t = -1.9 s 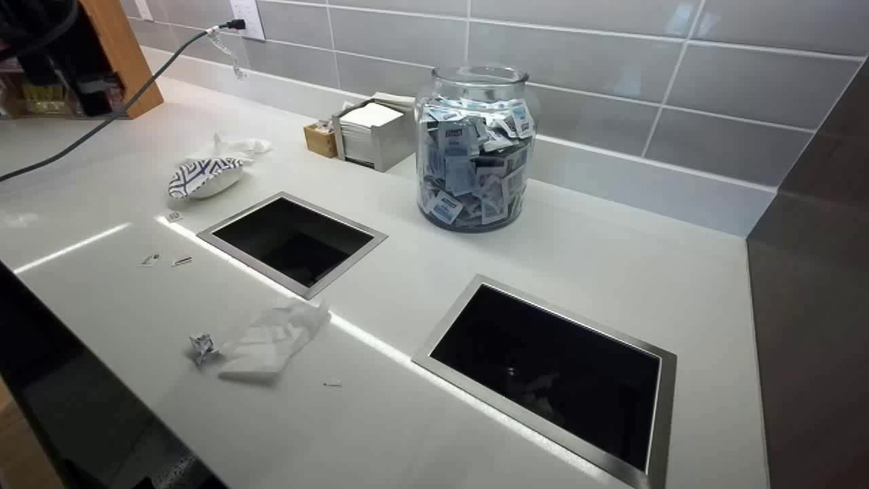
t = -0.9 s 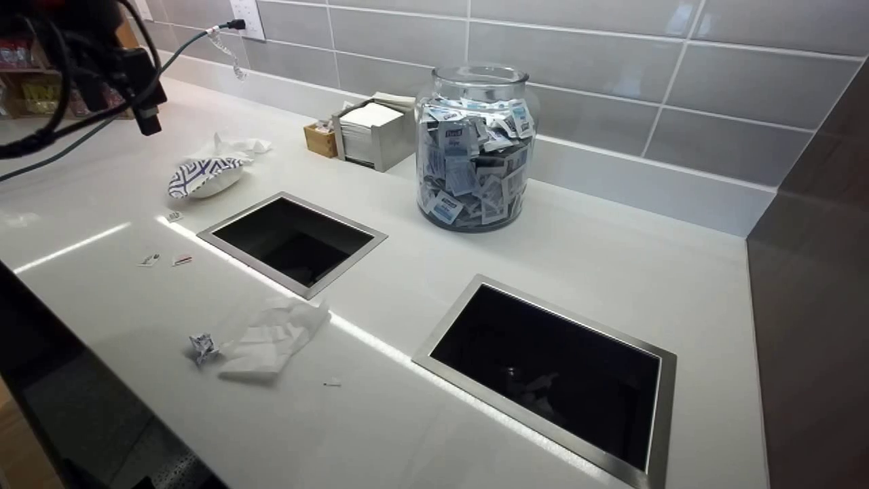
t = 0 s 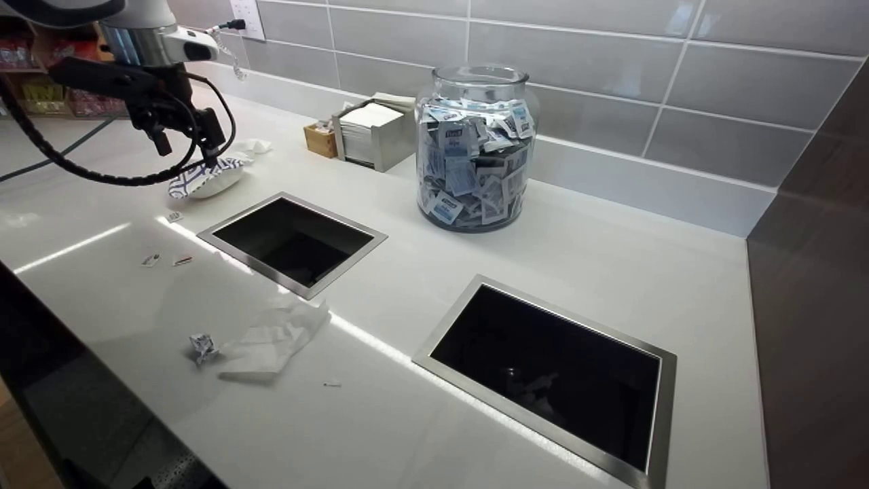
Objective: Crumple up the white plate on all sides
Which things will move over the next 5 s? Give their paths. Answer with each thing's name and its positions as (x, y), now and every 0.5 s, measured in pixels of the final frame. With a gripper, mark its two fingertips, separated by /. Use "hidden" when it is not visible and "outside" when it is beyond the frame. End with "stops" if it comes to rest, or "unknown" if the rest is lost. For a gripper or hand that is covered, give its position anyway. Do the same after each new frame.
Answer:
white paper plate with blue pattern: (208, 177) (208, 177) (208, 176) (208, 175) (208, 175) (207, 174) (206, 174) (205, 174) (205, 174) (203, 173) (199, 157)
gripper: (212, 166)/(168, 155) (207, 172)/(167, 161) (207, 174)/(168, 162) (210, 181)/(171, 171) (205, 189)/(166, 180) (210, 182)/(172, 172) (217, 174)/(184, 161) (219, 171)/(189, 156) (224, 179)/(195, 164) (225, 177)/(212, 170) (226, 162)/(224, 162)

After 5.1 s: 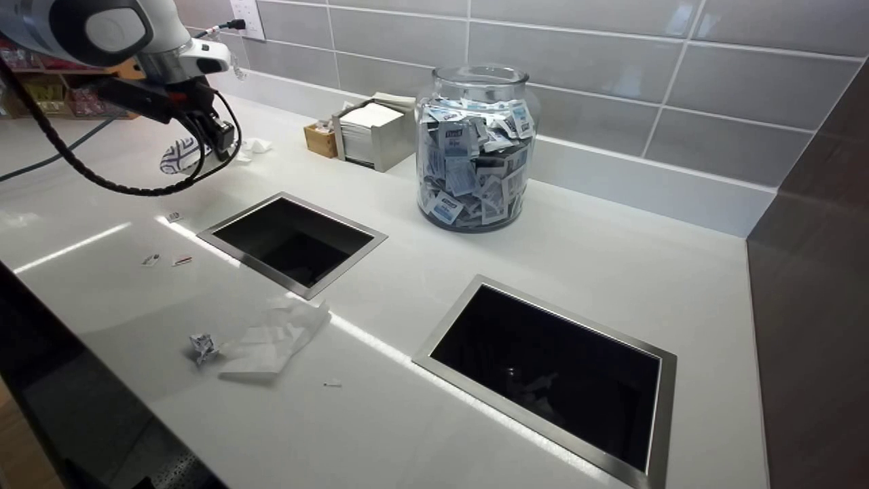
white paper plate with blue pattern: (198, 155) (203, 141) (227, 151) (241, 157) (246, 163) (246, 170) (246, 178) (246, 176) (246, 171) stops
gripper: (226, 160)/(225, 159) (228, 132)/(226, 133) (248, 137)/(247, 138) (257, 140)/(256, 141) (260, 144)/(259, 146) (260, 157)/(259, 158) (261, 168)/(260, 169) (263, 170)/(262, 171) (267, 174)/(266, 175) (267, 174)/(266, 174) (263, 174)/(256, 175)

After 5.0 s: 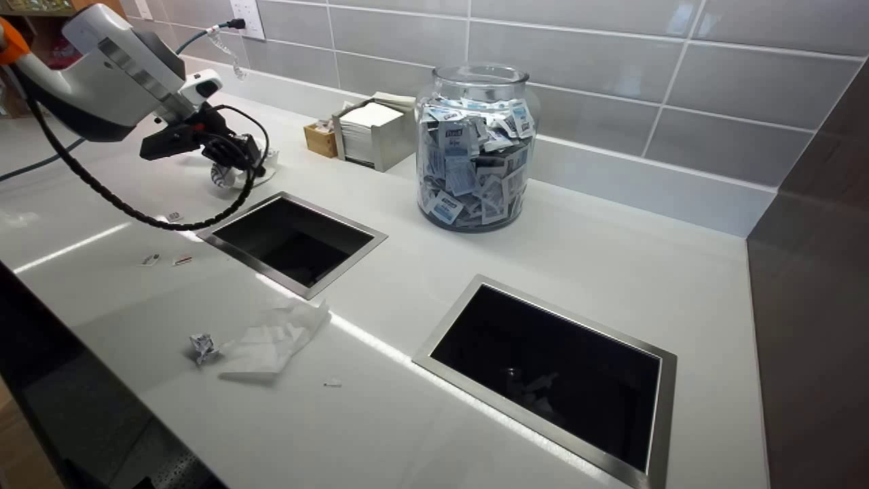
white paper plate with blue pattern: (243, 168) (241, 169) (238, 169) (236, 170) (235, 170) (241, 170) (241, 163) (232, 149) (221, 148) (214, 164) (211, 176)
gripper: (263, 174)/(256, 175) (258, 162)/(237, 170) (250, 135)/(226, 148) (241, 148)/(213, 154) (237, 163)/(207, 166) (235, 168)/(219, 169) (229, 159)/(227, 159) (214, 140)/(214, 139) (204, 129)/(203, 128) (197, 152)/(196, 151) (196, 182)/(195, 181)

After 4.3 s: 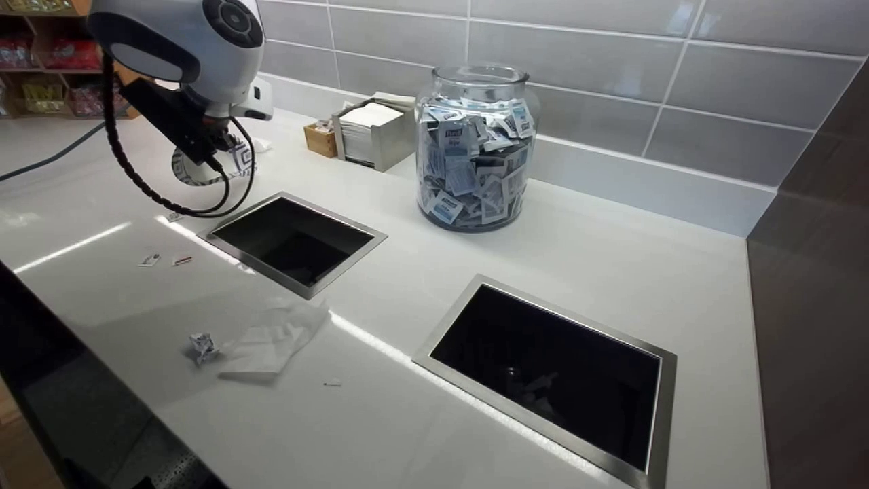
white paper plate with blue pattern: (215, 160) (212, 172) (210, 185) (208, 194) (207, 190) (206, 187) (207, 185) (213, 182) (224, 180) stops
gripper: (199, 143)/(198, 143) (196, 172)/(195, 171) (195, 185)/(194, 184) (195, 188)/(194, 187) (198, 192)/(197, 191) (201, 195)/(200, 195) (204, 196)/(203, 195) (213, 196)/(210, 195) (239, 191)/(214, 190) (248, 176)/(209, 174) (240, 155)/(201, 154)

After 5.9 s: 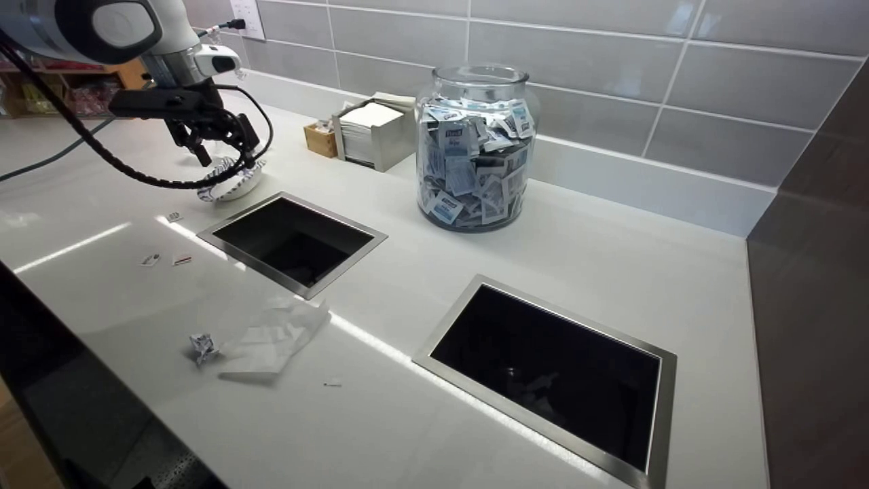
white paper plate with blue pattern: (230, 181) (230, 181) (229, 179) (228, 178) (224, 178) (220, 176) (212, 174) (220, 167) (228, 159) (234, 161) (237, 171)
gripper: (251, 167)/(211, 165) (248, 173)/(205, 171) (249, 177)/(205, 177) (251, 179)/(208, 179) (249, 179)/(207, 177) (241, 186)/(219, 185) (233, 185)/(231, 185) (241, 171)/(241, 171) (251, 144)/(250, 144) (255, 143)/(255, 143) (260, 159)/(260, 159)

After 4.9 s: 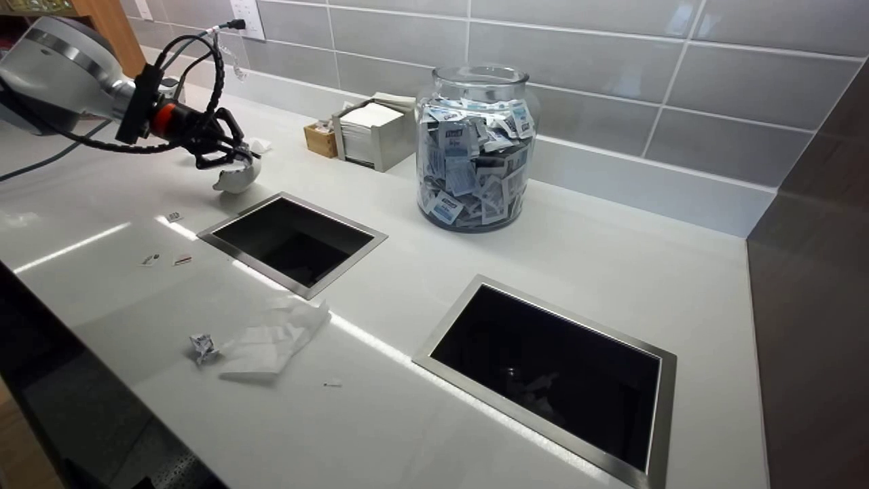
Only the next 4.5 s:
white paper plate with blue pattern: (236, 171) (239, 172) (243, 175) (248, 179) (249, 178) (251, 177) (253, 177) (228, 168) (215, 164) (215, 164)
gripper: (260, 156)/(260, 157) (260, 163)/(260, 163) (263, 172)/(263, 173) (267, 174)/(267, 174) (274, 175)/(274, 175) (280, 175)/(280, 176) (280, 173)/(278, 175) (263, 165)/(247, 180) (256, 150)/(230, 168) (243, 130)/(213, 140)

